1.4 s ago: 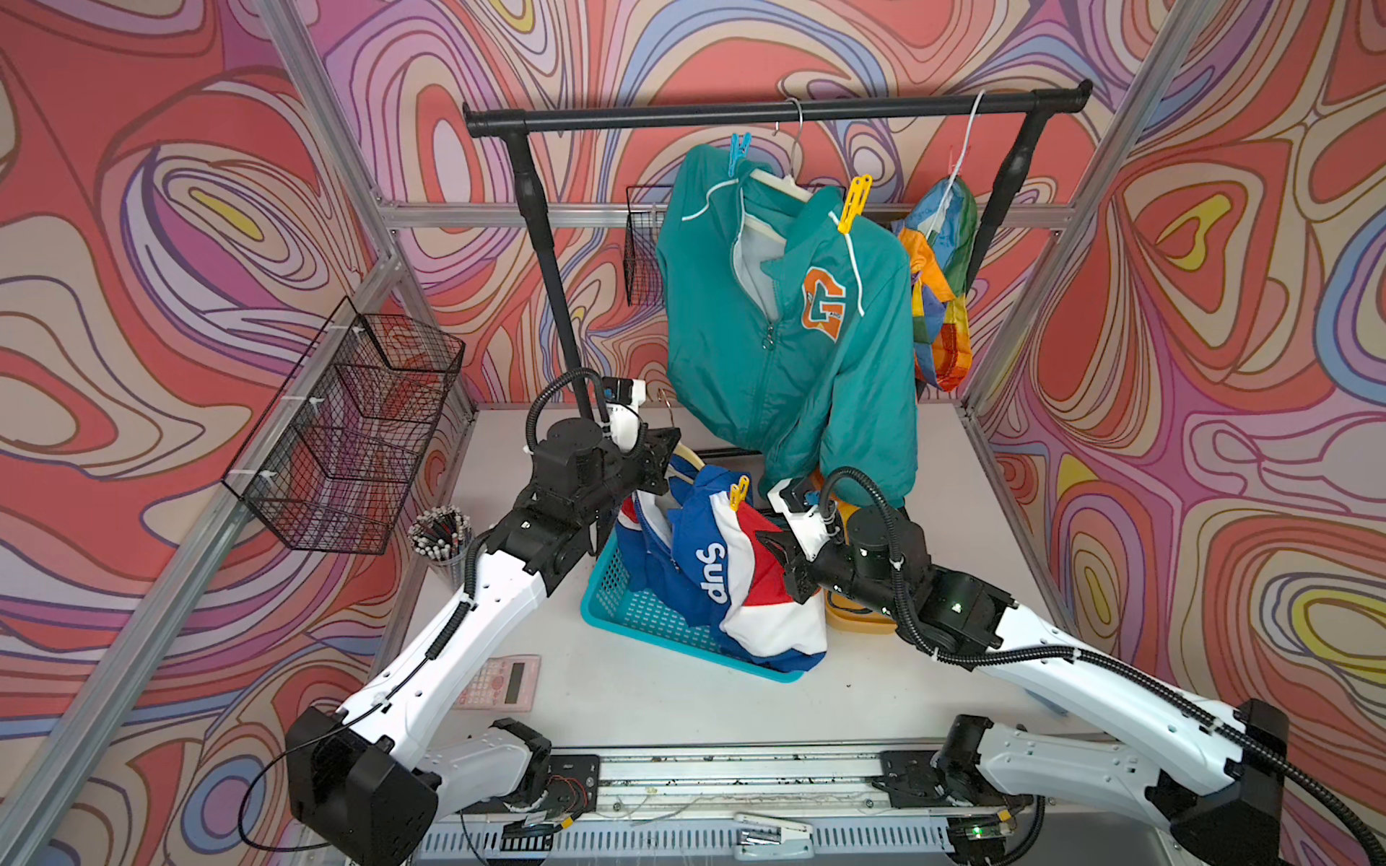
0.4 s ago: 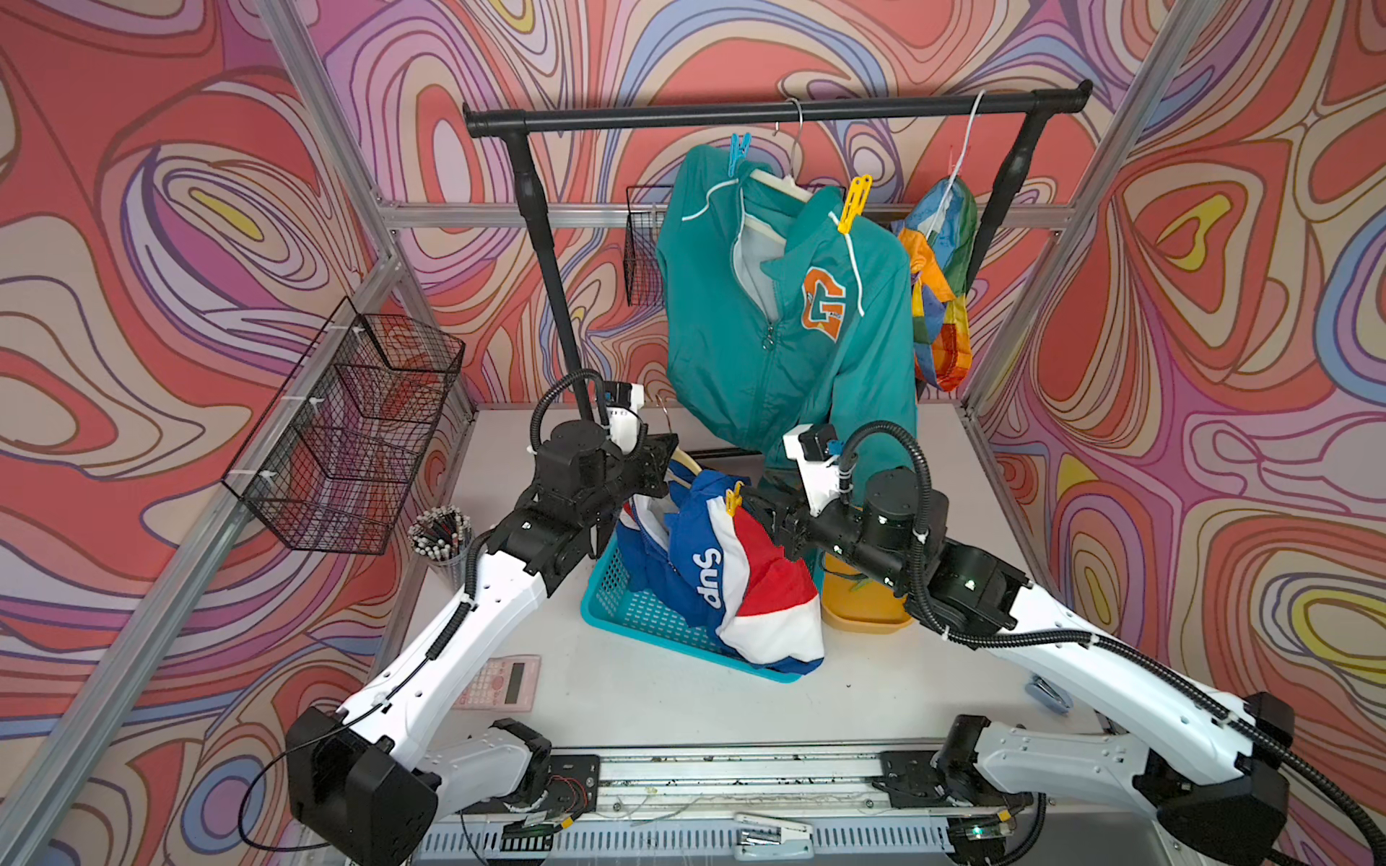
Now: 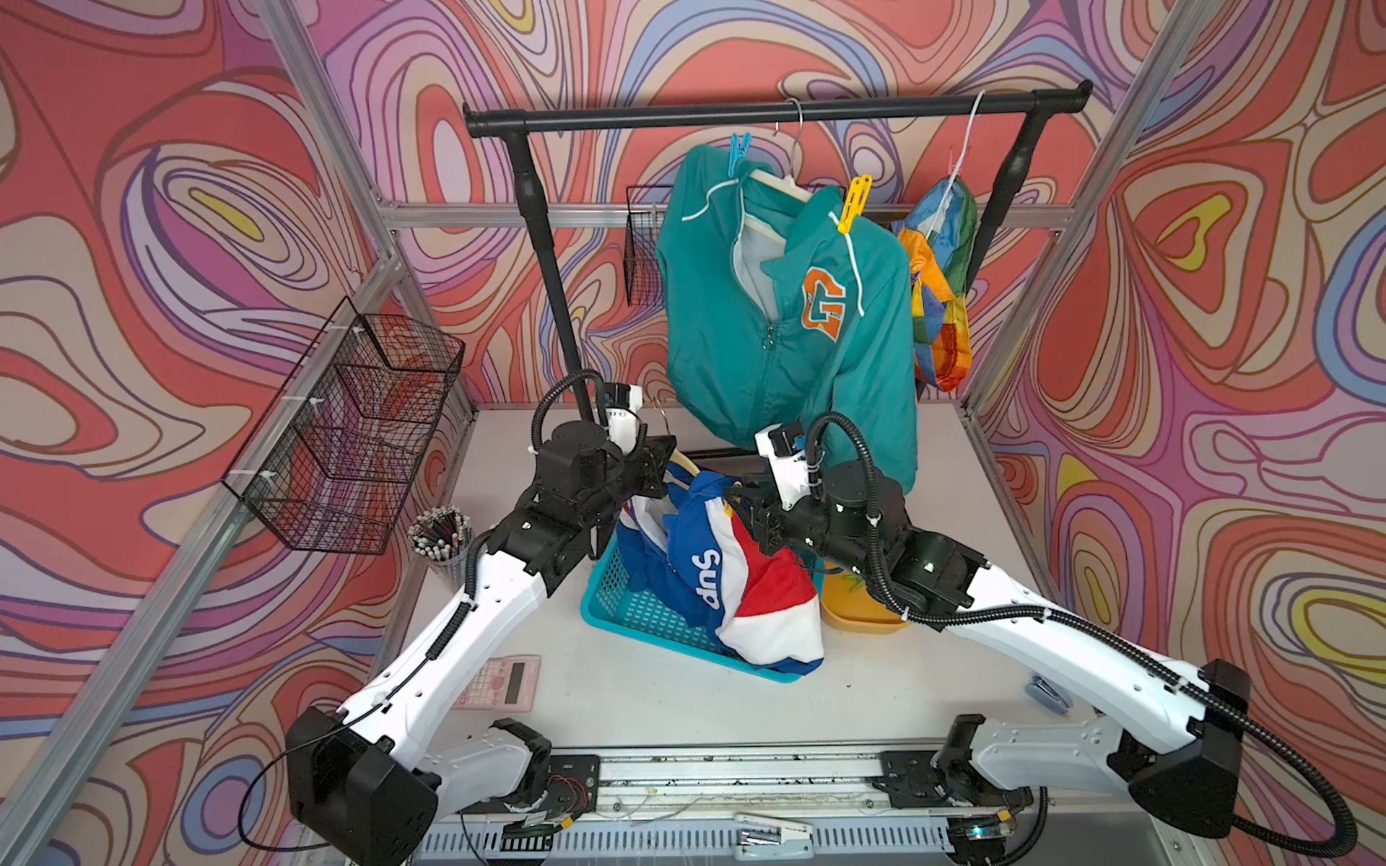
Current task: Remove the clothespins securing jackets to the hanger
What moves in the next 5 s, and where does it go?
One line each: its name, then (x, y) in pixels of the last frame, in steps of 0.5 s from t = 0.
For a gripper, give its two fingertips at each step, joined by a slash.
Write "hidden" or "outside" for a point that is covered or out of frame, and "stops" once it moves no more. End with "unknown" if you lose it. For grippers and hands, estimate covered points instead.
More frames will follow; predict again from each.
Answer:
robot's right gripper: (725, 490)/(741, 480) (721, 487)/(729, 482) (716, 492)/(727, 486) (713, 498)/(727, 489) (714, 500)/(725, 494) (714, 500)/(725, 494) (718, 497)/(724, 494) (716, 476)/(721, 473) (791, 492)/(797, 490) (859, 556)/(867, 556) (866, 581)/(873, 582)

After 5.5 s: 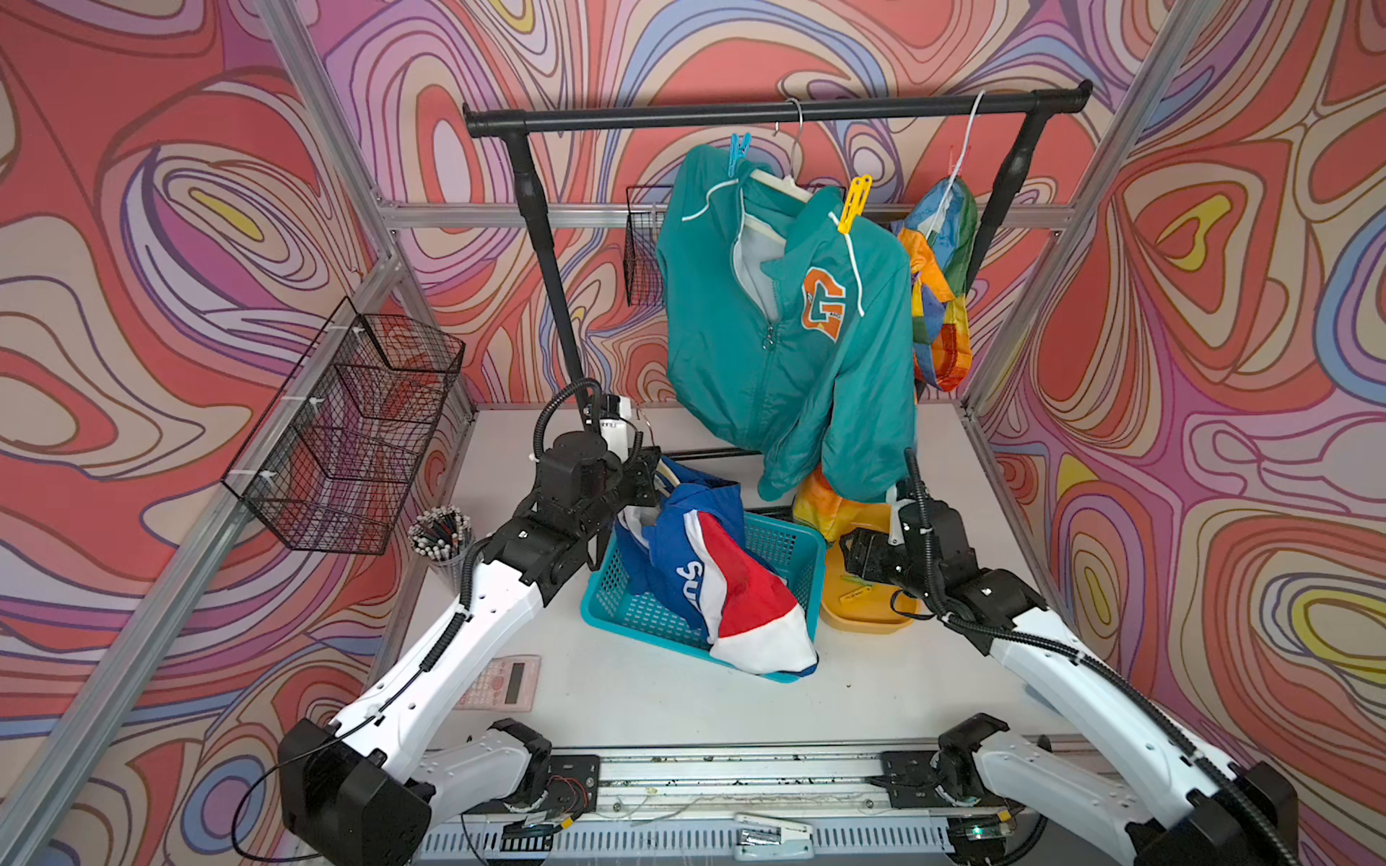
robot's right gripper: (841, 540)/(881, 547) (771, 535)/(805, 525) (741, 563)/(774, 542) (736, 596)/(756, 580) (759, 582)/(759, 582) (786, 580)/(786, 580) (778, 583)/(786, 578) (781, 587)/(788, 582) (799, 581)/(799, 581) (837, 585)/(837, 585) (826, 600)/(826, 600)

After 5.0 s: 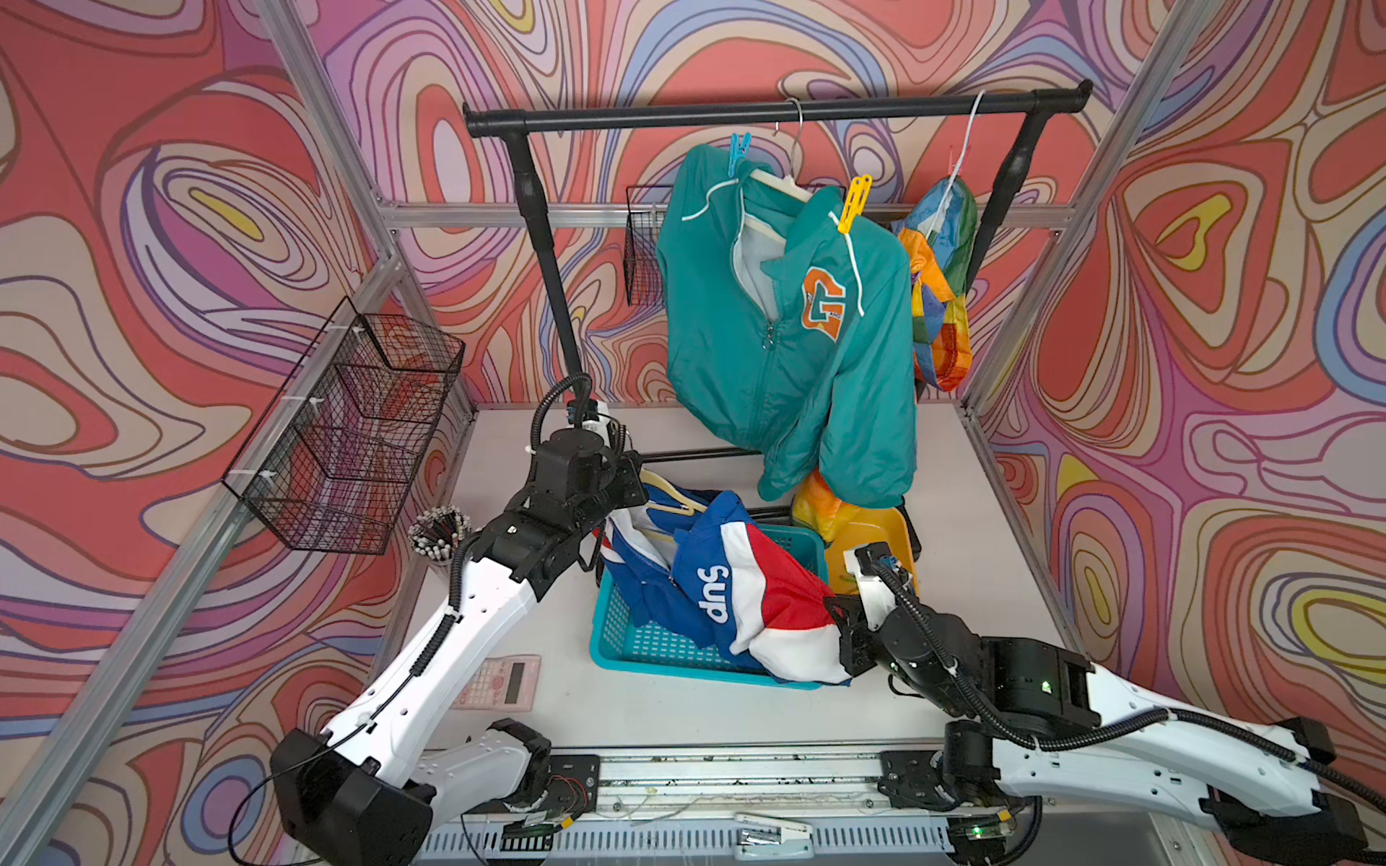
pale yellow hanger: (676, 509) (671, 504) (671, 504) (671, 504) (671, 504) (680, 511) (678, 509) (678, 509) (684, 520) (689, 528) (689, 535)
robot's left gripper: (637, 459)/(638, 458) (631, 456)/(633, 456) (631, 458)/(633, 457) (632, 458)/(633, 458) (632, 458)/(633, 458) (640, 462)/(641, 461) (634, 461)/(635, 461) (637, 463)/(638, 463) (643, 468)/(644, 468) (644, 475)/(646, 475) (641, 491)/(642, 491)
robot's right gripper: (826, 600)/(826, 600) (771, 580)/(800, 562) (761, 558)/(791, 536) (753, 568)/(772, 551) (768, 564)/(772, 562) (783, 570)/(783, 570) (792, 578)/(798, 574) (789, 581)/(789, 581) (817, 591)/(817, 591) (825, 599)/(825, 599) (824, 602)/(824, 602)

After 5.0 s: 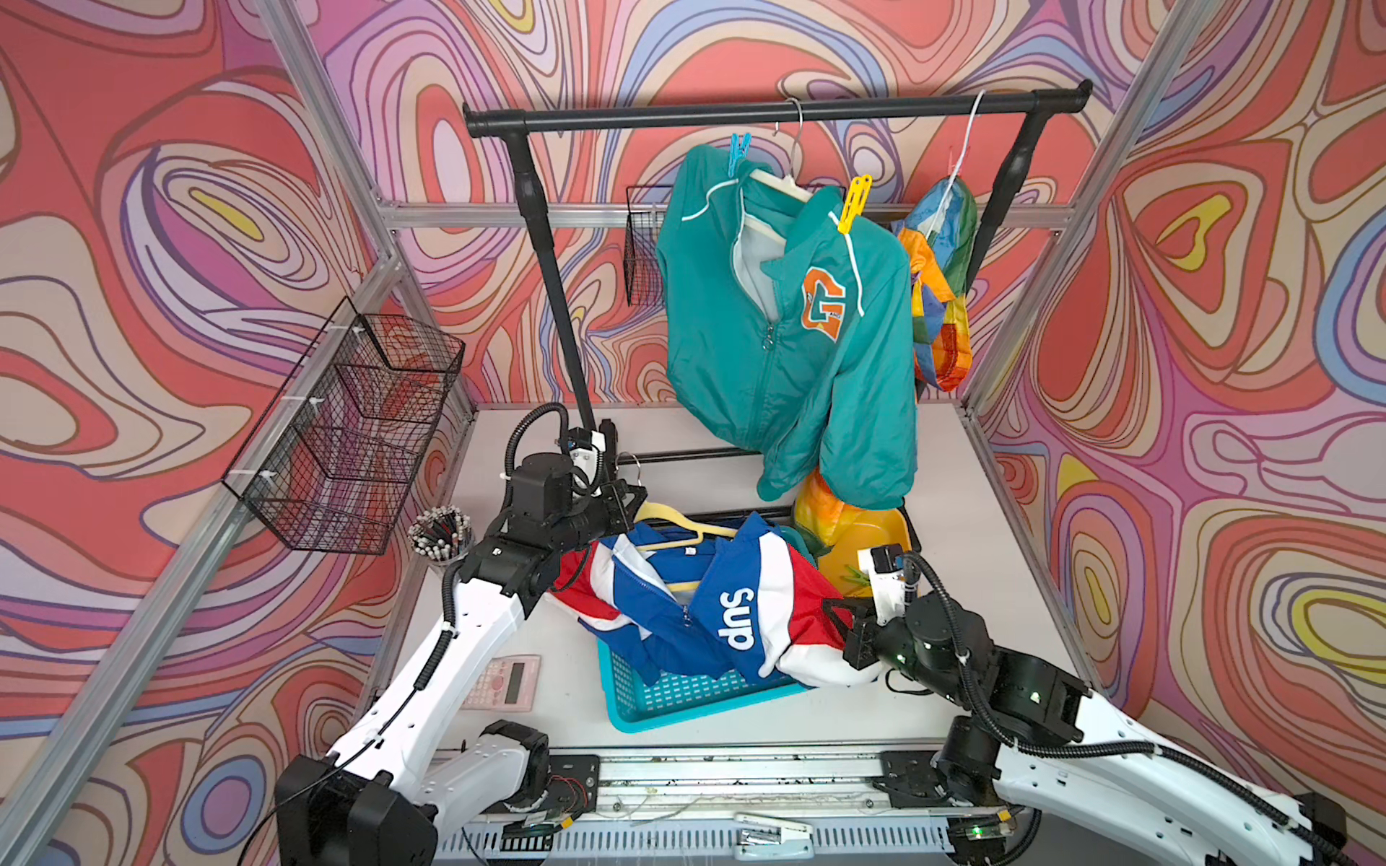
robot's right gripper: (824, 602)/(824, 602) (792, 570)/(821, 558) (768, 521)/(800, 507) (756, 517)/(786, 507) (775, 524)/(792, 516) (781, 517)/(793, 506) (782, 519)/(790, 507) (787, 533)/(795, 518) (783, 535)/(793, 514) (770, 529)/(772, 526) (795, 538)/(795, 538)

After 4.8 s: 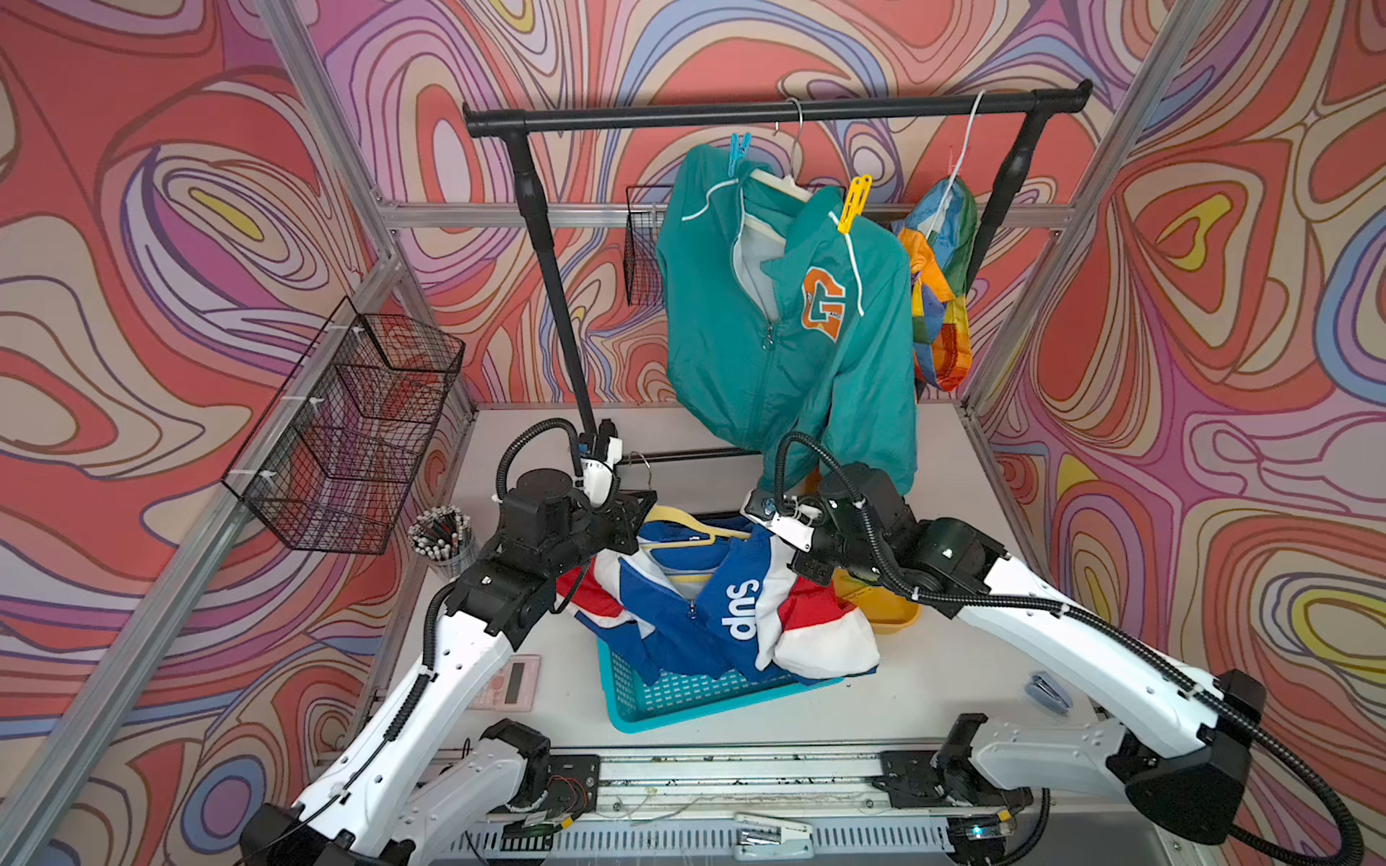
pale yellow hanger: (691, 537) (688, 538) (686, 539) (684, 537) (685, 532) (686, 511) (693, 505) (704, 520) (709, 521) (721, 518) (747, 514)
robot's left gripper: (654, 495)/(655, 495) (634, 496)/(635, 496) (624, 498)/(625, 498) (619, 493)/(620, 493) (614, 488)/(614, 488) (600, 466)/(601, 466) (604, 462)/(605, 462) (638, 470)/(638, 470) (642, 468)/(642, 468) (646, 466)/(647, 466) (614, 469)/(647, 473)
robot's right gripper: (774, 529)/(774, 529) (816, 548)/(816, 548) (825, 553)/(825, 553) (827, 563)/(827, 563) (822, 573)/(822, 573) (820, 587)/(820, 587) (804, 552)/(824, 542) (789, 519)/(811, 506) (781, 529)/(787, 524) (783, 536)/(783, 536) (827, 533)/(827, 533)

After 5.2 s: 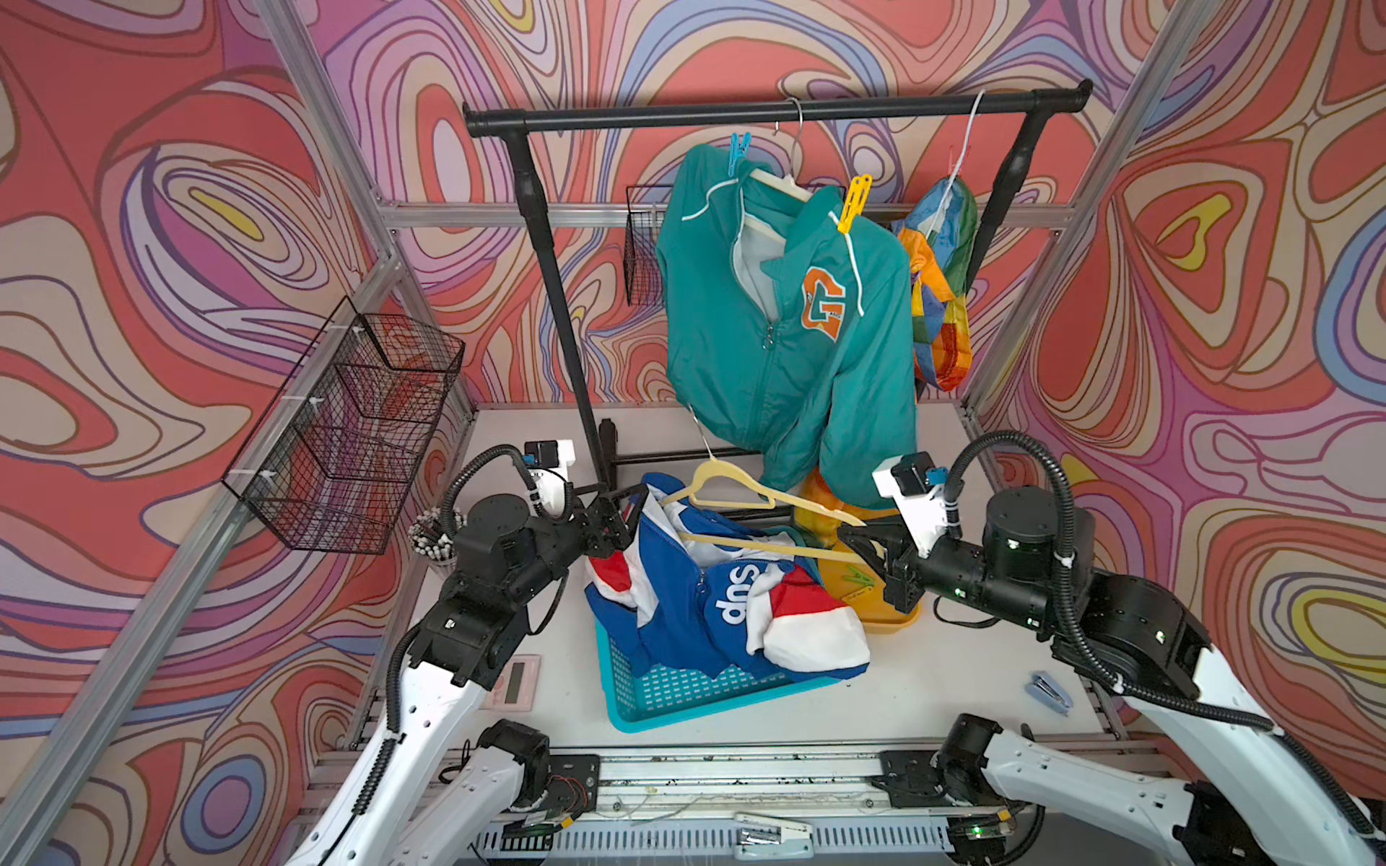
pale yellow hanger: (760, 513) (777, 485) (768, 445) (726, 377) (681, 326) (656, 277) (659, 233) (654, 228) (656, 254) (652, 263) (667, 267)
robot's left gripper: (608, 486)/(646, 489) (595, 526)/(638, 526) (595, 540)/(639, 535) (598, 551)/(643, 544) (602, 550)/(646, 543) (605, 551)/(648, 544) (608, 550)/(649, 543) (607, 549)/(648, 542) (607, 549)/(648, 542) (606, 549)/(648, 541) (611, 530)/(657, 522)
robot's right gripper: (840, 530)/(840, 530) (875, 492)/(875, 492) (873, 459)/(873, 459) (825, 380)/(825, 380) (757, 353)/(757, 353) (741, 307)/(741, 307) (710, 272)/(710, 272) (727, 261)/(727, 261) (725, 293)/(725, 293) (724, 352)/(764, 336) (758, 481)/(804, 462)

